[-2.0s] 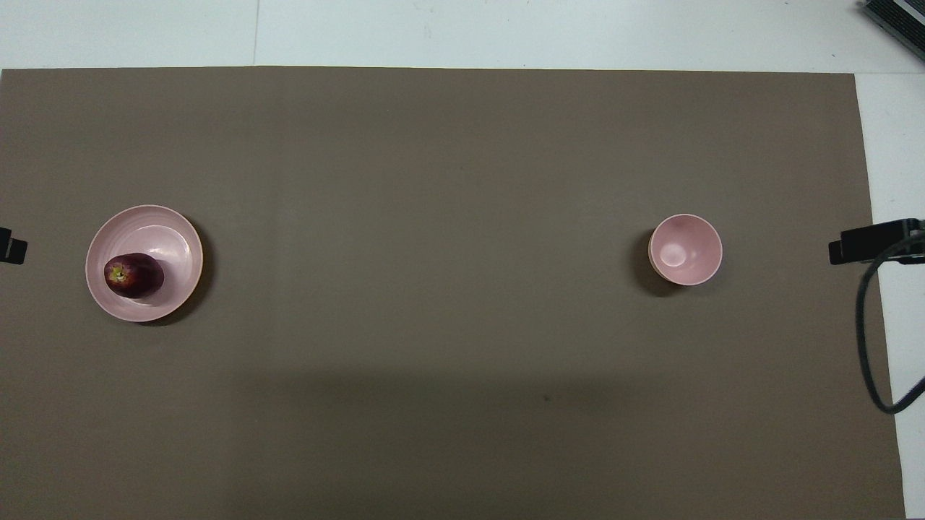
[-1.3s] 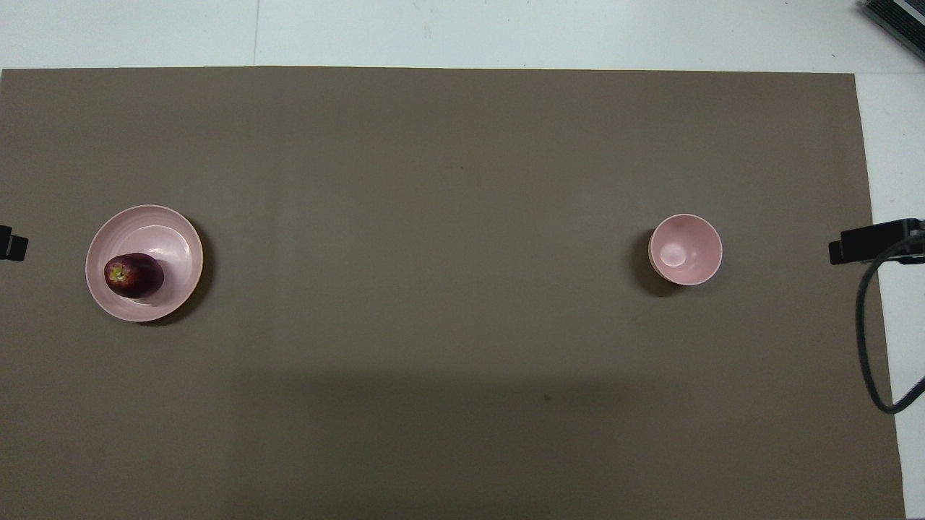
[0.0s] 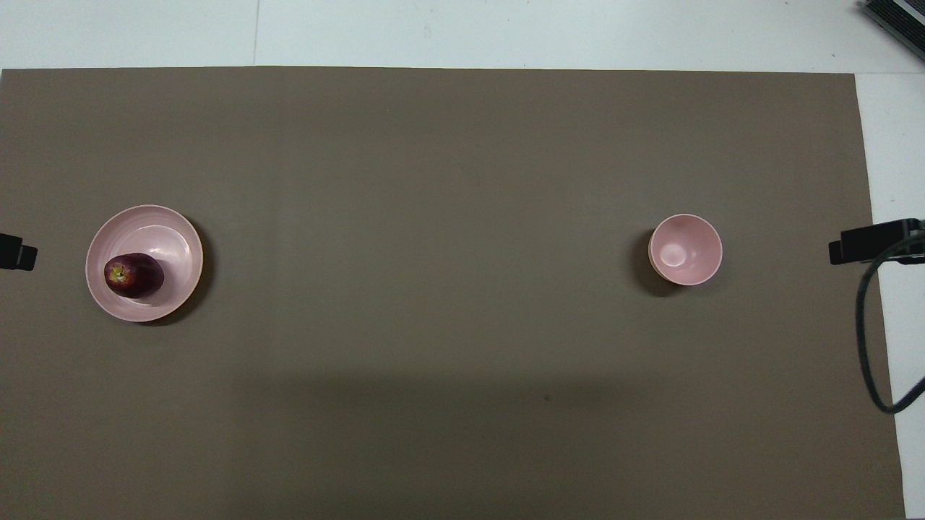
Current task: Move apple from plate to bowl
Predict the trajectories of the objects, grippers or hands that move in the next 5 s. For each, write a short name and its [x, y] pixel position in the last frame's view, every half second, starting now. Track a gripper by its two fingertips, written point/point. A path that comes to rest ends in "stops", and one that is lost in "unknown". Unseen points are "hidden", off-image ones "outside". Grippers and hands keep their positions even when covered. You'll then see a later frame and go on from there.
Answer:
dark red apple: [134, 274] [134, 274] [134, 274] [134, 274] [134, 274] [134, 274] [134, 274] [141, 269] [165, 254] [272, 257] [361, 252]
robot's left gripper: [26, 258]/outside [82, 243]/[2, 237] [92, 237]/[24, 230] [127, 257]/[67, 252] [146, 269]/[90, 265] [148, 269]/[93, 266] [151, 273]/[105, 271] [148, 271]/[109, 269] [174, 252]/[134, 248] [288, 253]/[253, 254] [369, 243]/[339, 251]
robot's right gripper: outside/[846, 255] outside/[846, 255] outside/[846, 255] outside/[847, 255] outside/[847, 255] outside/[847, 255] outside/[847, 255] outside/[847, 255] outside/[848, 262] [903, 274]/[820, 268] [788, 308]/[725, 267]

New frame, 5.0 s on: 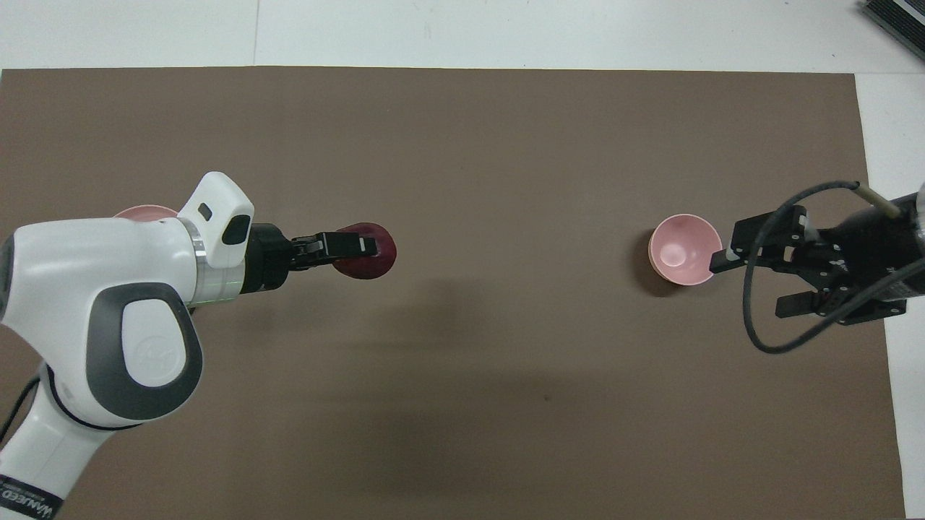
dark red apple: [364, 251] [458, 262] [503, 269] [516, 264] [528, 272] [530, 273] [531, 274] [530, 274] [532, 274] [539, 271] [568, 267]
robot's left gripper: [374, 243]/[344, 251] [470, 249]/[438, 260] [520, 266]/[484, 277] [529, 256]/[492, 267] [543, 267]/[505, 276] [546, 268]/[507, 277] [547, 268]/[508, 277] [546, 268]/[508, 277] [549, 268]/[500, 279] [544, 263]/[491, 275] [444, 251]/[392, 256]
robot's right gripper: [784, 308]/[721, 267] [716, 305]/[675, 234] [628, 286]/[596, 215] [596, 295]/[564, 226] [573, 297]/[545, 228] [551, 304]/[523, 237] [541, 309]/[513, 245] [536, 305]/[513, 251] [537, 305]/[514, 251] [541, 302]/[519, 247] [578, 295]/[552, 245]

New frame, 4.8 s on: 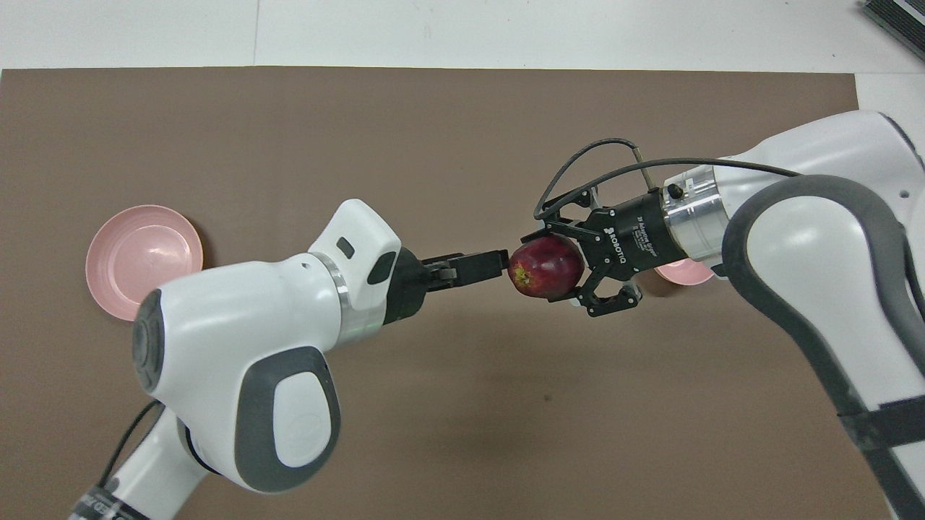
dark red apple: [545, 267] [606, 267] [651, 263] [676, 252] [688, 247] [686, 250] [683, 252] stops
robot's left gripper: [505, 256]/[451, 264] [381, 251]/[325, 249] [337, 241]/[277, 233] [261, 204]/[193, 199] [101, 197]/[11, 189] [70, 230]/outside [50, 268]/outside outside stops
robot's right gripper: [549, 298]/[526, 244] [622, 293]/[586, 256] [683, 252]/[639, 239] [707, 236]/[663, 234] [710, 241]/[668, 241] [710, 247]/[669, 246] [706, 248]/[665, 247] [700, 251]/[659, 250] stops

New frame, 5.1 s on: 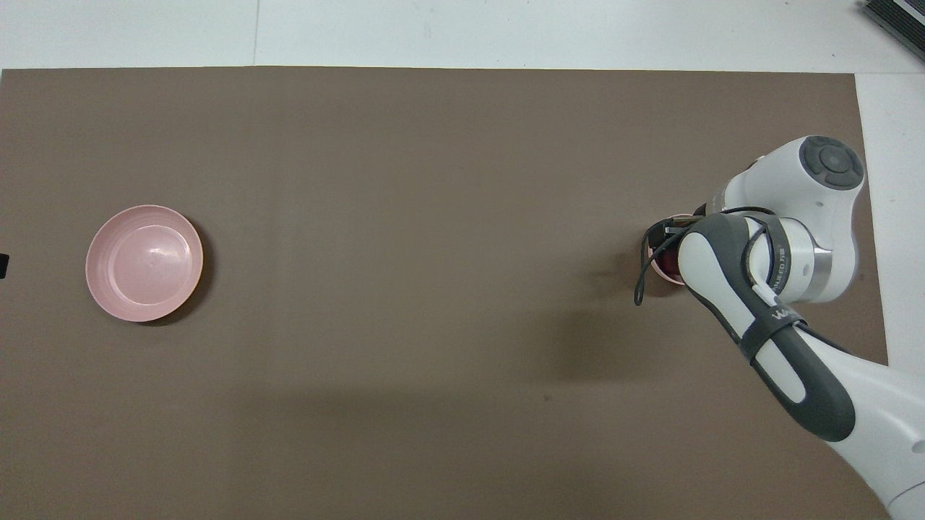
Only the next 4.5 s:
robot's right gripper: [699, 251]/[658, 250] [702, 250]/[657, 250] [707, 247]/[657, 246] [738, 237]/[683, 237] [803, 241]/[736, 242] [879, 259]/[799, 260] outside/[844, 259] outside/[860, 259] stops

